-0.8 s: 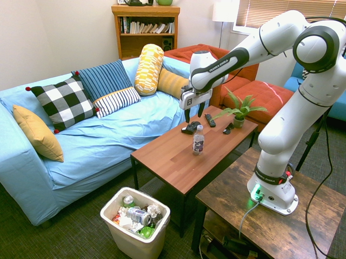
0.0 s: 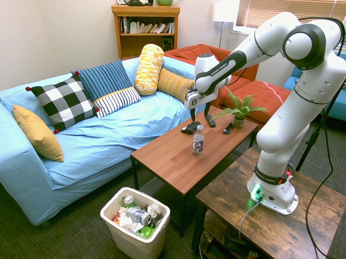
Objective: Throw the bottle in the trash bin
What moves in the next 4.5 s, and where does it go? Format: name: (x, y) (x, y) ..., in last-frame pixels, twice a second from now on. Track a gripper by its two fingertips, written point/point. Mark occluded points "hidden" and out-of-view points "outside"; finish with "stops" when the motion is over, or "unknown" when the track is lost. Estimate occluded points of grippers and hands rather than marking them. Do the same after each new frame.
clear plastic bottle: (198, 141) (198, 141) (198, 141) (198, 141) (198, 141) (190, 144) (169, 154) (147, 163) (134, 176) (127, 192)
robot gripper: (194, 121)/(205, 116) (195, 130)/(207, 125) (194, 134)/(206, 129) (193, 137)/(204, 133) (195, 136)/(203, 133) (188, 139)/(195, 136) (166, 149)/(173, 145) (145, 158)/(151, 153) (131, 168)/(139, 162) (124, 178)/(134, 169)

